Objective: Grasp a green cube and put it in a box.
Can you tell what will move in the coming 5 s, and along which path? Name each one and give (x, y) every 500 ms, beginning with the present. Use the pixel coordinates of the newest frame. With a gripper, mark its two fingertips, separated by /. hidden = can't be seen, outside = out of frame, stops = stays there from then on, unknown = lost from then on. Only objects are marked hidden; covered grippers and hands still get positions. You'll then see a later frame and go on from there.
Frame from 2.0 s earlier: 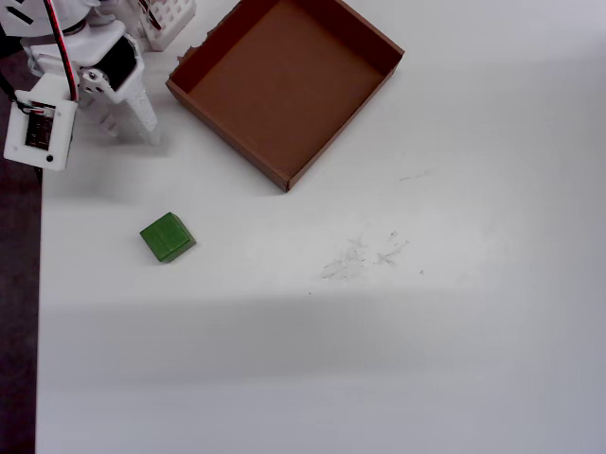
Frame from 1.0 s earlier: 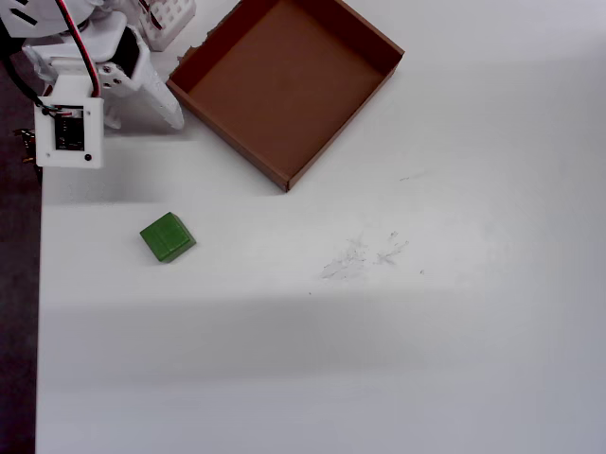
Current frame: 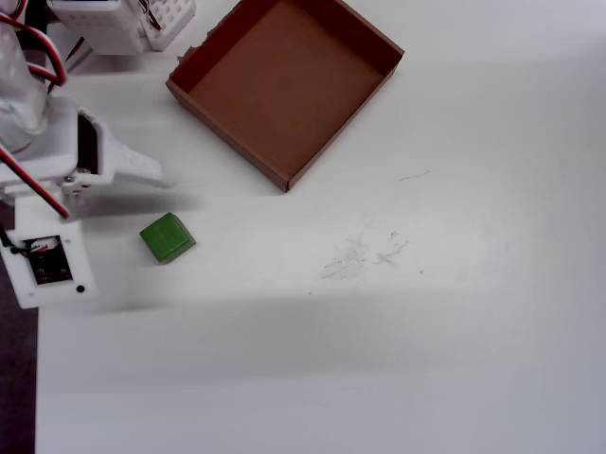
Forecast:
green cube: (168, 237) (168, 237) (168, 237) (168, 237) (168, 237) (168, 237) (169, 237) (165, 237) (170, 222) (175, 207) (200, 180)
gripper: (86, 221)/(145, 230) (106, 291)/(164, 298) (147, 264)/(201, 263) (145, 264)/(194, 263) (142, 277)/(184, 278) (143, 273)/(175, 274) (148, 269)/(169, 268) (148, 266)/(162, 266) (147, 261)/(158, 261) (141, 239)/(154, 240) (191, 176)/(205, 176)

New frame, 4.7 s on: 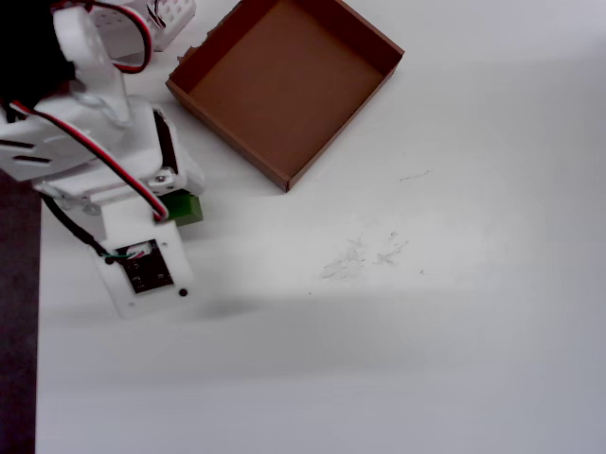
green cube: (177, 201) (216, 166) (254, 131) (293, 96) (291, 100) (289, 104) stops
gripper: (153, 223)/(167, 223) (215, 141)/(229, 140) (243, 115)/(256, 114) (254, 122)/(267, 120) (249, 123)/(265, 121) (208, 155)/(234, 156) (114, 185)/(136, 191) (109, 150)/(122, 154) (117, 136)/(127, 138) (117, 131)/(127, 134) (119, 131)/(133, 134)

